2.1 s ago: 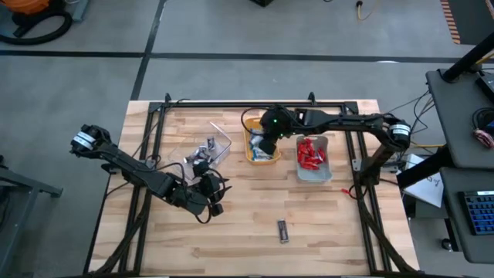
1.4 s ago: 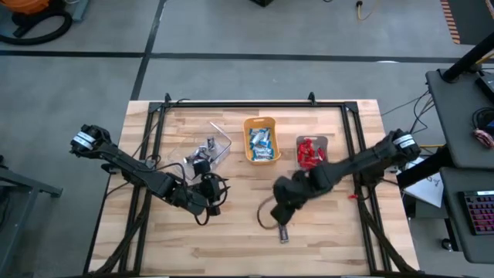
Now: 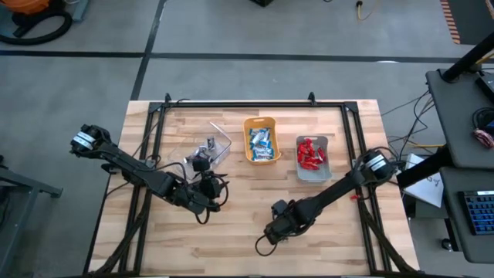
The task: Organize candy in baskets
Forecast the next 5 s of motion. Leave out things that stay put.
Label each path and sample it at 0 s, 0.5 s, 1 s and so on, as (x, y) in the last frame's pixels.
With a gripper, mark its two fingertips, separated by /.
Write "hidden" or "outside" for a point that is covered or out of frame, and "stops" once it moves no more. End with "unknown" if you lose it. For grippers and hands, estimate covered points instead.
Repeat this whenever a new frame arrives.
brown and silver wrapped candy bar: hidden hidden hidden hidden hidden (251, 217) (247, 216) (243, 214) (243, 211) (245, 207) (246, 203)
robot's left gripper: (227, 175)/(228, 180) (229, 184)/(230, 189) (236, 211)/(234, 217) (245, 215)/(244, 221) (253, 208)/(254, 214) (252, 202)/(253, 211) (248, 202)/(249, 216) (249, 199)/(250, 212) (250, 205)/(250, 207) (249, 206)/(249, 210) (250, 204)/(250, 205)
robot's right gripper: (280, 232)/(286, 228) (280, 229)/(282, 228) (261, 226)/(262, 225) (253, 220)/(253, 219) (259, 217)/(259, 216) (253, 219)/(253, 218) (261, 217)/(261, 216) (251, 211)/(250, 210) (250, 208)/(249, 207) stops

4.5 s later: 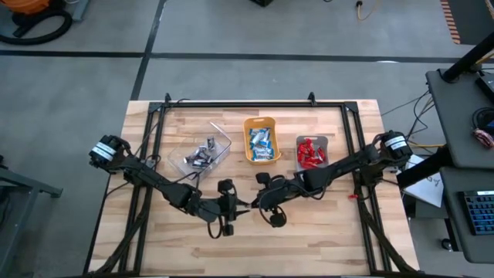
brown and silver wrapped candy bar: (245, 207) (246, 203) (237, 191) (202, 156) (201, 153) (204, 155) stops
robot's left gripper: (249, 206)/(249, 210) (250, 204)/(250, 205) (237, 195)/(237, 195) (200, 150)/(200, 150) (198, 148)/(198, 148) (204, 159)/(204, 160) (199, 154)/(200, 156) (203, 159)/(205, 163) (203, 179)/(203, 183) (201, 176)/(200, 180) (191, 170)/(191, 174)
robot's right gripper: (251, 206)/(251, 205) (251, 206)/(250, 204) (250, 201)/(248, 191) (250, 200)/(248, 190) (249, 200)/(248, 189) (249, 200)/(248, 189) (249, 200)/(248, 190) (249, 200)/(247, 190) (257, 197)/(255, 187) (270, 188)/(269, 180) (282, 178)/(281, 172)

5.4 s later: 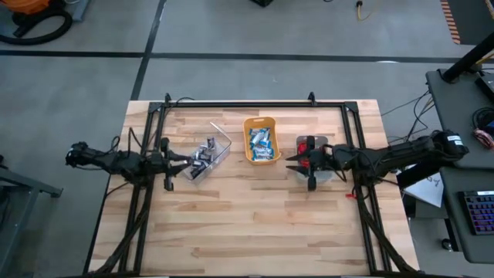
robot's left gripper: (192, 159)/(192, 163) (193, 174)/(193, 176) (195, 170)/(195, 170) stops
robot's right gripper: (285, 166)/(285, 160) (295, 166)/(295, 161) (302, 166)/(302, 160) (301, 168)/(301, 163) (301, 168)/(301, 163) (306, 167)/(306, 161) (312, 168)/(312, 162) stops

